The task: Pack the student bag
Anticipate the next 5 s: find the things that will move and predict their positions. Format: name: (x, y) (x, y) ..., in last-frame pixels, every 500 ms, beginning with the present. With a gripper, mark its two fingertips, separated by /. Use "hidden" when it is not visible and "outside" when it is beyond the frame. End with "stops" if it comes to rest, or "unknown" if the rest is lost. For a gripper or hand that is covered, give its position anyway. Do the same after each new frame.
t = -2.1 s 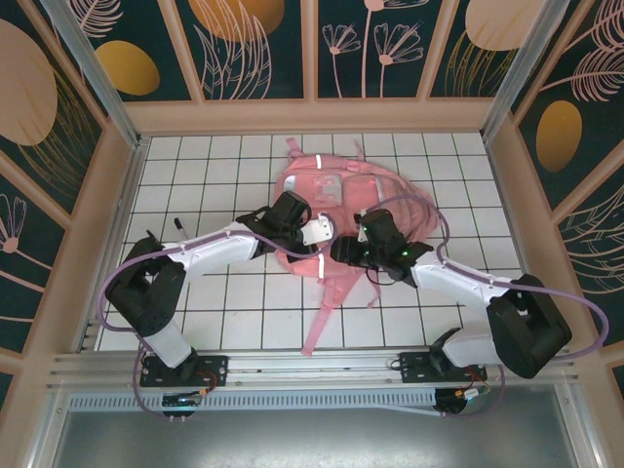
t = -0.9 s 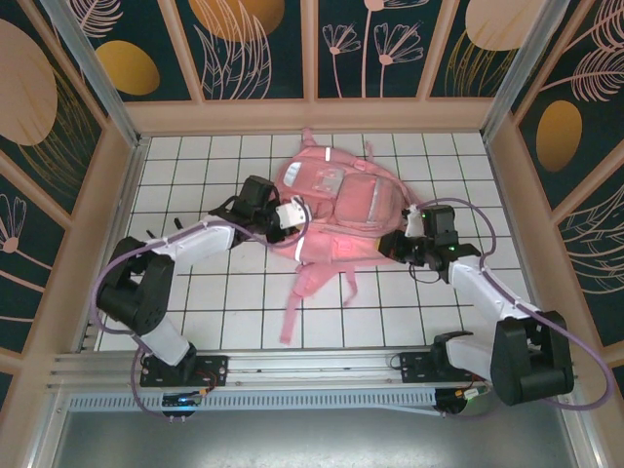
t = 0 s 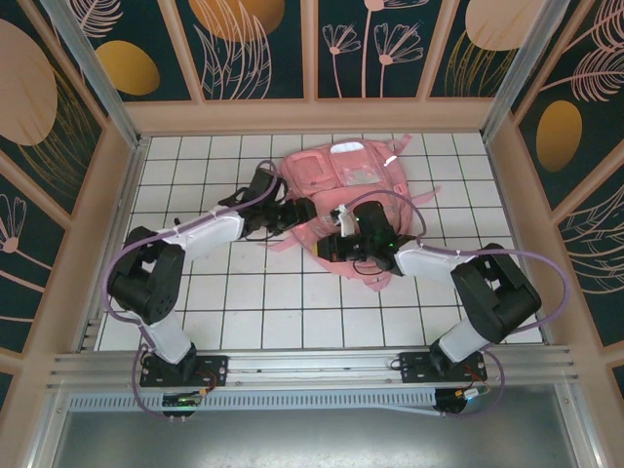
pink backpack: (349, 203) (348, 202) (338, 194) (336, 203) (343, 202) (343, 202) (343, 202) (341, 202) (338, 203) stops
robot's left gripper: (293, 223)/(312, 214) (300, 209)/(300, 209) (293, 185)/(293, 185) (285, 210)/(285, 210) (298, 212)/(298, 212) (300, 212)/(300, 212) (300, 212)/(300, 212) (300, 211)/(300, 211) (298, 207)/(298, 207) (290, 205)/(290, 205) (291, 206)/(291, 206)
robot's right gripper: (314, 250)/(314, 250) (325, 247)/(326, 247) (347, 262)/(350, 262) (305, 247)/(315, 246) (303, 242)/(314, 241) (310, 241)/(324, 241) (321, 242)/(332, 241) (323, 244)/(323, 244) (335, 237)/(335, 237) (338, 246)/(349, 247) (307, 245)/(320, 244)

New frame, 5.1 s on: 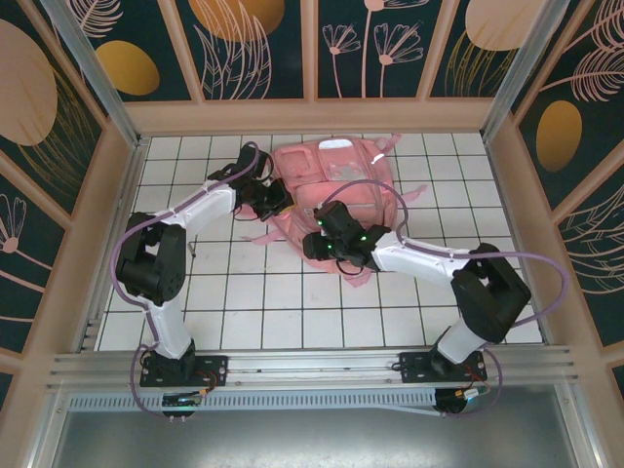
robot's left gripper: (291, 206)/(291, 206) (291, 206)/(291, 206) (292, 206)/(292, 206) (289, 206)/(289, 206) (287, 186)/(295, 183) (258, 215)/(273, 207) (275, 228)/(286, 221) (275, 230)/(285, 223) (275, 223)/(286, 215) (282, 220)/(282, 220) (287, 218)/(287, 218)
robot's right gripper: (308, 246)/(320, 244) (310, 246)/(314, 246) (311, 244)/(311, 244) (354, 246)/(355, 246) (344, 239)/(344, 239) (303, 239)/(303, 239) (303, 251)/(303, 251) (301, 245)/(301, 245) (300, 239)/(300, 239) (302, 241)/(302, 241) (303, 250)/(310, 249)

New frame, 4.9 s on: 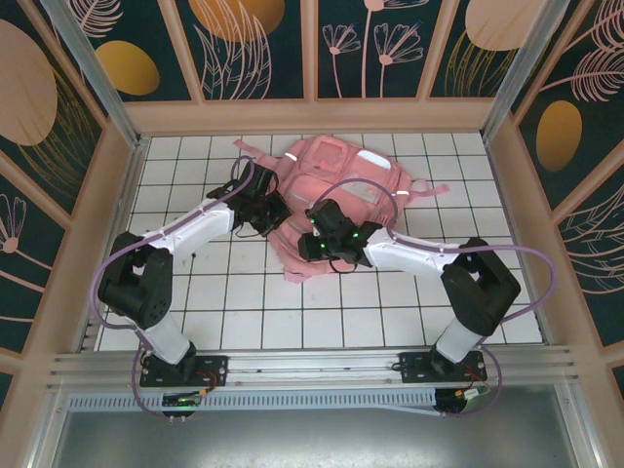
pink backpack: (333, 203) (334, 203) (334, 203) (337, 203) (330, 203) (351, 201) (338, 203) (325, 205) (316, 206) (310, 206) (305, 210)
robot's left gripper: (287, 218)/(287, 218) (289, 216)/(289, 216) (289, 217)/(289, 217) (289, 216)/(289, 216) (280, 217)/(280, 217) (264, 238)/(264, 237) (294, 214)/(308, 212) (299, 237)/(310, 245) (294, 236)/(298, 250) (288, 237)/(288, 237) (293, 242)/(293, 242)
robot's right gripper: (303, 249)/(309, 248) (304, 248)/(313, 247) (310, 244)/(311, 244) (345, 252)/(345, 252) (373, 235)/(373, 235) (408, 217)/(408, 217) (349, 227)/(349, 227) (329, 243)/(329, 243) (323, 246)/(324, 246) (336, 241)/(336, 241) (354, 231)/(354, 231)

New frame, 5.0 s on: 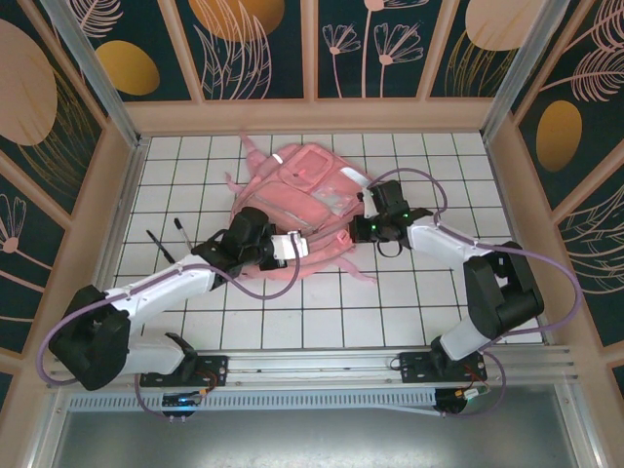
pink backpack: (305, 210) (306, 215) (306, 215) (305, 212) (309, 216) (312, 219) (313, 221) (314, 222) (316, 224) (317, 226) (319, 228)
robot's left gripper: (292, 242)/(293, 242) (299, 231)/(303, 253) (286, 228)/(290, 252) (285, 237)/(285, 241) (295, 234)/(295, 234) (298, 238)/(298, 238) (300, 240)/(300, 240) (301, 240)/(301, 240) (307, 242)/(307, 242) (312, 246)/(312, 246) (312, 245)/(312, 248)
robot's right gripper: (354, 231)/(354, 231) (375, 217)/(386, 219) (372, 220)/(383, 222) (354, 227)/(366, 227) (341, 240)/(345, 227) (334, 235)/(337, 225) (334, 242)/(337, 232) (328, 248)/(329, 248) (318, 269)/(319, 261) (342, 259)/(344, 242) (327, 246)/(327, 244)

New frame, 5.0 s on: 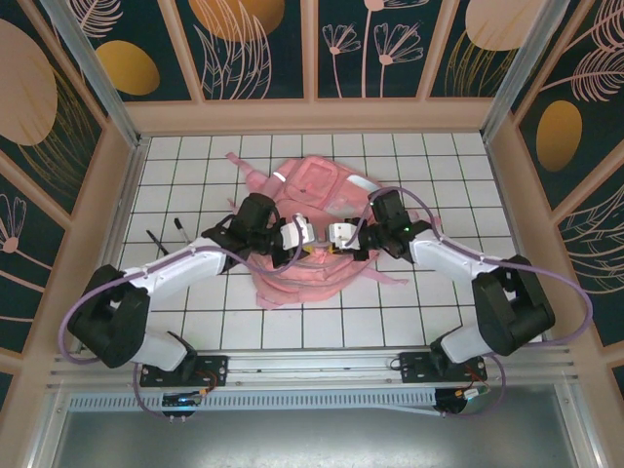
pink backpack: (319, 228) (314, 226) (309, 223) (308, 221) (311, 225) (316, 227) (319, 227) (321, 228) (323, 229) stops
robot's left gripper: (312, 245)/(312, 248) (300, 252)/(308, 258) (303, 246)/(313, 250) (303, 243)/(305, 243) (296, 252)/(296, 252) (297, 253)/(297, 253) (287, 245)/(287, 245) (276, 246)/(284, 256) (299, 251)/(303, 262) (303, 241)/(307, 251) (305, 248)/(305, 248)
robot's right gripper: (327, 246)/(327, 245) (320, 247)/(319, 246) (315, 243)/(315, 241) (314, 240)/(315, 238) (318, 248)/(318, 246) (325, 246)/(325, 244) (325, 244)/(325, 242) (329, 248)/(329, 247) stops

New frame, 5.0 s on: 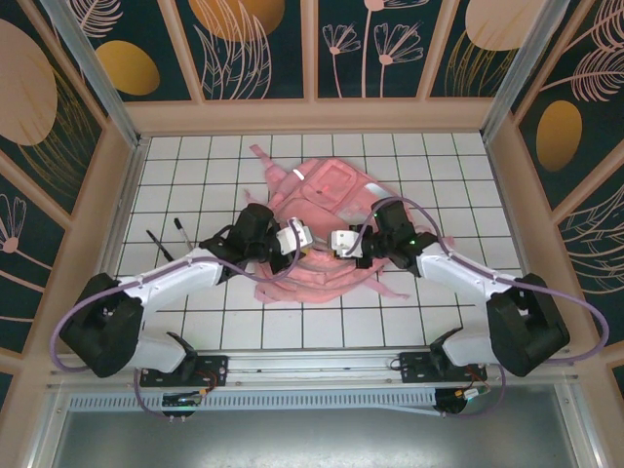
pink backpack: (327, 230) (327, 232) (333, 236) (337, 238) (345, 247) (343, 259) (341, 262) (340, 263) (343, 258) stops
robot's left gripper: (305, 248)/(305, 248) (285, 248)/(285, 248) (300, 250)/(300, 250) (277, 246)/(277, 246) (304, 254)/(304, 254) (273, 230)/(273, 231) (280, 248)/(284, 261) (295, 268)/(298, 279) (299, 263)/(299, 263) (271, 219)/(288, 244) (183, 215)/(217, 203)
robot's right gripper: (332, 251)/(332, 249) (332, 258)/(334, 241) (314, 257)/(315, 248) (330, 260)/(330, 256) (322, 257)/(323, 255) (326, 274)/(325, 272) (326, 282)/(325, 280) (329, 280)/(328, 278) (330, 280)/(328, 268) (357, 214)/(391, 201) (360, 214)/(386, 215)

